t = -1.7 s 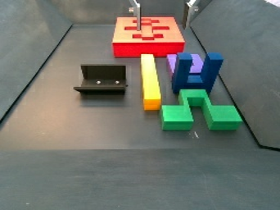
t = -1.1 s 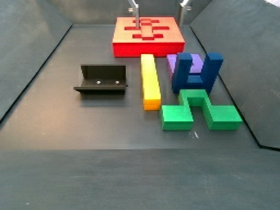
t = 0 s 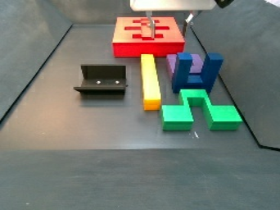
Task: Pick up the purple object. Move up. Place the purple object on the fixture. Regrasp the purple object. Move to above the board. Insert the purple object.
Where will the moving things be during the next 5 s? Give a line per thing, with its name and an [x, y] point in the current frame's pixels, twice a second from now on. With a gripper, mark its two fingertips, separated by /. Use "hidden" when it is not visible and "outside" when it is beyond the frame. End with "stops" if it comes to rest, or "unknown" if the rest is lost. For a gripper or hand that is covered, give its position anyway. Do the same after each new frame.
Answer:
purple U-shaped block: [186, 67] [186, 67] [186, 67] [186, 67] [186, 67] [186, 67] [187, 67] [189, 65] [188, 65] [189, 63] [193, 56]
gripper: [152, 36]/[182, 36] [153, 43]/[181, 42] [156, 52]/[183, 51] [159, 55]/[185, 53] [160, 59]/[185, 57] [158, 62]/[184, 60] [161, 63]/[186, 61] [167, 62]/[179, 61] [165, 61]/[177, 60] [165, 60]/[177, 59] [168, 52]/[180, 51]

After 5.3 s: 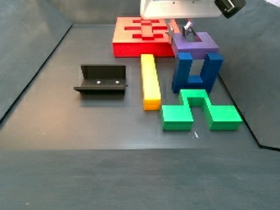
purple U-shaped block: [195, 45] [184, 36] [166, 18] [147, 12] [133, 17] [122, 21] [115, 36] [108, 48] [97, 59] [98, 67] [103, 69]
gripper: [169, 41]/[181, 41] [159, 33]/[172, 33] [139, 13]/[153, 13] [124, 6]/[139, 7] [110, 5]/[125, 7] [99, 6]/[115, 8] [92, 23]/[107, 24] [85, 35]/[101, 35] [76, 45]/[91, 46] [77, 52]/[91, 54] [83, 53]/[97, 54]

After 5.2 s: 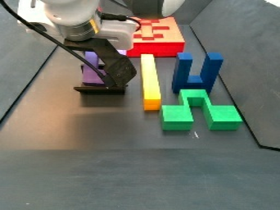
gripper: [84, 53]/[99, 54] [77, 50]/[108, 53] [65, 32]/[99, 37] [57, 16]/[92, 22] [52, 18]/[87, 22] [53, 21]/[90, 24] [58, 38]/[95, 40] [66, 39]/[102, 42] [69, 41]/[105, 43] [75, 44]/[109, 44] [68, 45]/[102, 46]

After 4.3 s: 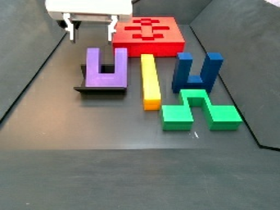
purple U-shaped block: [107, 68] [107, 68] [107, 68] [107, 68] [106, 67] [106, 67] [107, 67] [107, 67] [108, 65] [97, 12] hidden
gripper: [73, 41]/[107, 42] [71, 43]/[106, 44] [68, 50]/[102, 51] [73, 57]/[105, 58] [75, 60]/[107, 60] [85, 61]/[99, 61] [86, 61]/[101, 61] [85, 61]/[100, 61] [86, 60]/[101, 60] [70, 3]/[89, 4] outside

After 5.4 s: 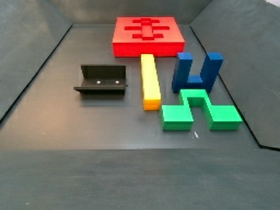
purple U-shaped block: hidden hidden hidden hidden hidden hidden hidden hidden [144, 1] [148, 5] [149, 8]

